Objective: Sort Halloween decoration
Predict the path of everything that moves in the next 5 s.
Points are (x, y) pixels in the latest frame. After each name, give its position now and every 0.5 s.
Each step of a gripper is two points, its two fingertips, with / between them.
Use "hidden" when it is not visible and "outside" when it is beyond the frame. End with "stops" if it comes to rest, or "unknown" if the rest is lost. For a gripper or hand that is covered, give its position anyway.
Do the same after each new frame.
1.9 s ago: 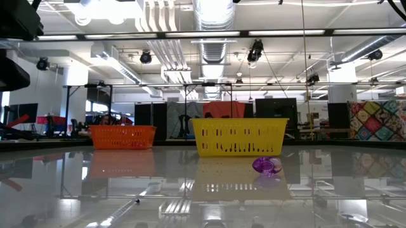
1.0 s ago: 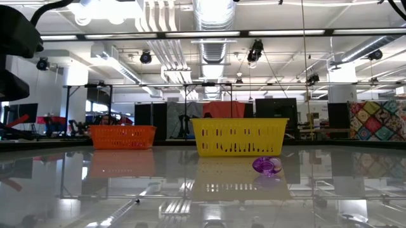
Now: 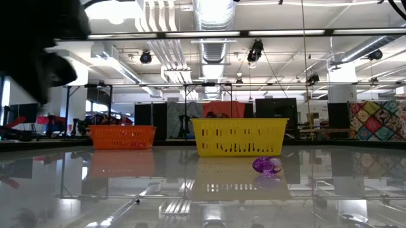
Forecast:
small black spider toy: hidden (150, 70) (169, 144) (168, 147) (168, 150) (166, 150) (168, 149) (163, 140) (193, 102) (212, 96) (213, 109)
robot's left gripper: (34, 103)/(34, 103) (147, 64)/(147, 64) (176, 58)/(176, 58) (160, 105)/(160, 105) (161, 130)/(158, 129) (166, 149)/(163, 148) (162, 159)/(160, 159) (158, 147)/(158, 147) (186, 101)/(186, 101) (207, 91)/(207, 91) (211, 110)/(210, 108)
robot's right gripper: outside/(236, 2) outside/(234, 5) (238, 34)/(247, 36) (248, 48)/(258, 49) (247, 48)/(256, 49) (247, 49)/(255, 50) (247, 50)/(255, 50) (246, 50)/(255, 50) (246, 50)/(255, 50) (246, 48)/(255, 49) (247, 45)/(256, 46)

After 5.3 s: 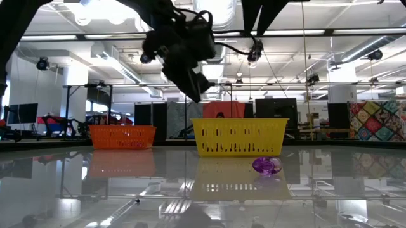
robot's left gripper: (199, 101)/(195, 96) (146, 103)/(141, 98) (133, 80)/(129, 76) (131, 57)/(128, 53) (132, 60)/(128, 56) (133, 64)/(129, 60) (131, 64)/(128, 61) (127, 64)/(123, 61) (125, 63)/(123, 61) (116, 61)/(113, 60) (113, 59)/(111, 59)
robot's right gripper: (249, 36)/(258, 38) (297, 13)/(305, 17) outside outside outside outside outside outside (403, 99)/(403, 99) (275, 83)/(275, 83) (206, 86)/(206, 86)

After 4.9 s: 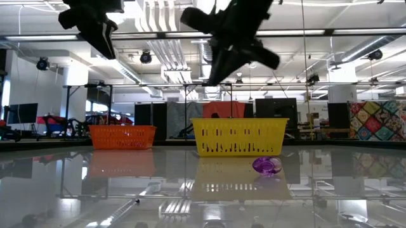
robot's left gripper: (114, 59)/(111, 59) (111, 61)/(110, 62) (110, 63)/(110, 63) (110, 63)/(111, 63) (111, 62)/(113, 62) (111, 62)/(113, 62) (111, 62)/(113, 62) (111, 62)/(113, 62) (112, 62)/(114, 62) (113, 59)/(114, 56) (85, 75)/(83, 70)
robot's right gripper: (215, 86)/(215, 86) (186, 86)/(186, 86) (167, 88)/(167, 88) (157, 93)/(157, 93) (157, 94)/(157, 94) (140, 101)/(140, 101) (134, 112)/(134, 112) (136, 114)/(137, 115) (140, 103)/(143, 107) (174, 106)/(178, 110) (191, 96)/(196, 101)

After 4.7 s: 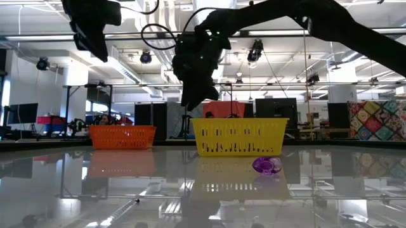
flat grey-white decoration: hidden hidden hidden hidden hidden hidden hidden hidden (99, 94) (127, 88) (158, 91)
robot's left gripper: (106, 61)/(107, 57) (64, 88)/(62, 83) (18, 98)/(11, 90) (5, 113)/outside outside outside outside outside (74, 102)/(74, 102) (139, 82)/(139, 82) (168, 87)/(168, 87)
robot's right gripper: (184, 106)/(188, 111) (195, 77)/(200, 82) (206, 46)/(213, 51) (207, 45)/(213, 50) (211, 47)/(216, 51) (211, 47)/(217, 51) (211, 47)/(217, 51) (212, 47)/(218, 51) (216, 43)/(222, 48) (225, 48)/(232, 50) (228, 51)/(235, 51)

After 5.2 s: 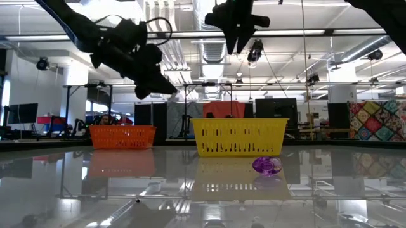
flat grey-white decoration: (167, 96) (188, 101) (199, 111) (201, 112) hidden hidden hidden hidden hidden hidden hidden
robot's left gripper: (176, 91)/(176, 91) (195, 97)/(195, 97) (206, 107)/(206, 107) (210, 105)/(211, 105) (212, 111)/(212, 108) (189, 90)/(189, 85) (152, 56)/(149, 51) (128, 43)/(125, 38) (119, 46)/(116, 40) (114, 38)/(112, 31) (114, 37)/(112, 31)
robot's right gripper: (231, 54)/(238, 53) (240, 61)/(247, 59) (242, 62)/(248, 60) (243, 62)/(248, 60) (244, 62)/(249, 60) (237, 61)/(242, 61) (240, 59)/(245, 63) (254, 52)/(264, 56) (240, 56)/(247, 69) (266, 124)/(268, 128) (270, 157)/(269, 158)

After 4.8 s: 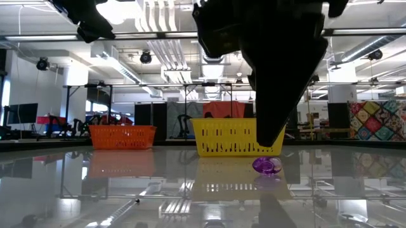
translucent purple toy: (267, 165) (266, 166) (239, 142) (181, 103) (150, 87) (144, 90) (143, 108) (140, 111) hidden hidden hidden
robot's left gripper: (114, 37)/(112, 31) (114, 38)/(112, 31) (114, 37)/(112, 31) (114, 42)/(112, 36) (113, 45)/(112, 41) (113, 46)/(113, 41) (116, 44)/(116, 39) (117, 45)/(118, 40) (117, 44)/(117, 39) (114, 34)/(114, 28) (96, 17)/(95, 10)
robot's right gripper: (265, 136)/(266, 140) (273, 172)/(273, 171) (270, 161)/(270, 161) (182, 96)/(182, 96) (153, 89)/(153, 89) (144, 88)/(144, 88) (145, 105)/(145, 105) (139, 112)/(140, 112) (139, 108)/(144, 112) (172, 84)/(176, 88) (205, 50)/(209, 55)

